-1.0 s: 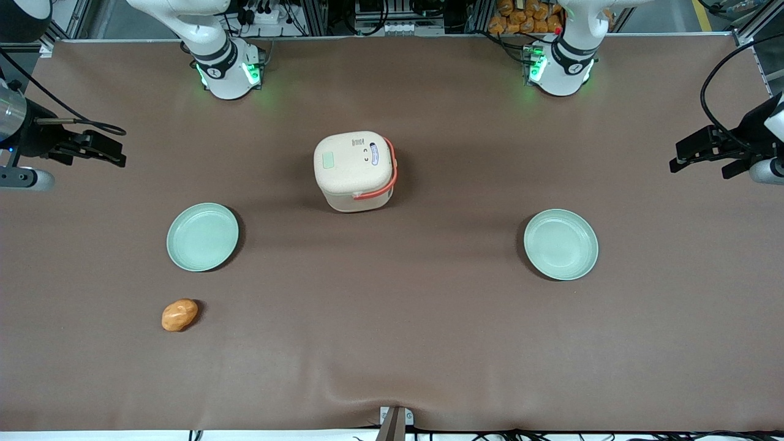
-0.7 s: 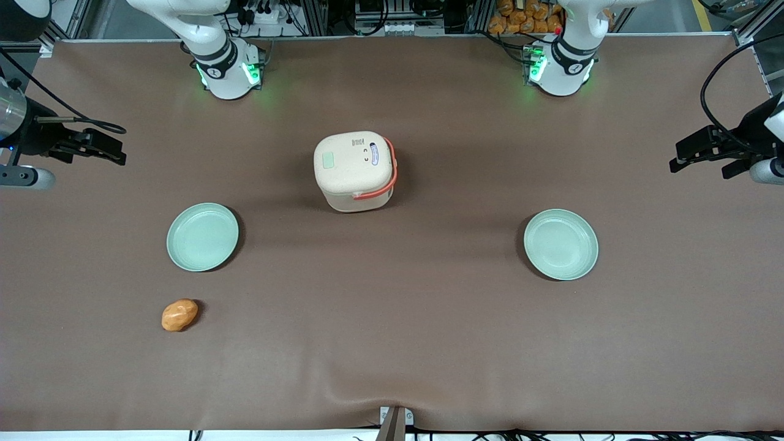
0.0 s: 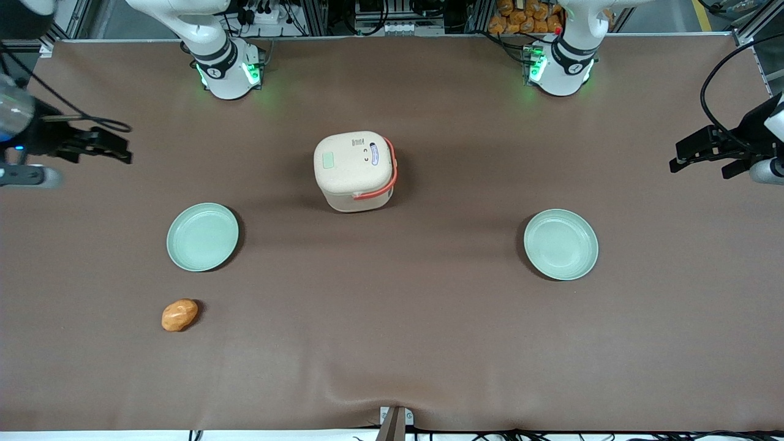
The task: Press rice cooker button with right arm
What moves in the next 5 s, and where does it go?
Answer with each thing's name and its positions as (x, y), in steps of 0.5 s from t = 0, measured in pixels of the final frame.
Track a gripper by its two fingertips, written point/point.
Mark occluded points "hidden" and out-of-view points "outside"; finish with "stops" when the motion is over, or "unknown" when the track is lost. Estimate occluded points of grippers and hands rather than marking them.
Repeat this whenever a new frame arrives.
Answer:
gripper: (82, 158)/(130, 159) (175, 154)/(223, 145) (262, 154)/(279, 150) (298, 164)/(308, 161) (314, 162)/(318, 161) (322, 160)/(324, 159) (325, 159)/(326, 159) (326, 160)/(326, 160) (326, 160)/(327, 160) (320, 157)/(323, 156) (264, 172)/(296, 164)

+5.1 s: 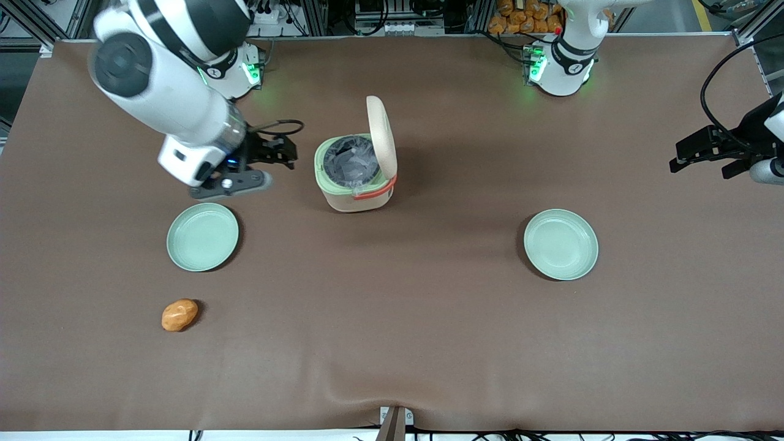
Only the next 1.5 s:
gripper: (253, 173)/(290, 165) (187, 175)/(234, 170) (114, 172)/(162, 170) (85, 162)/(133, 163)

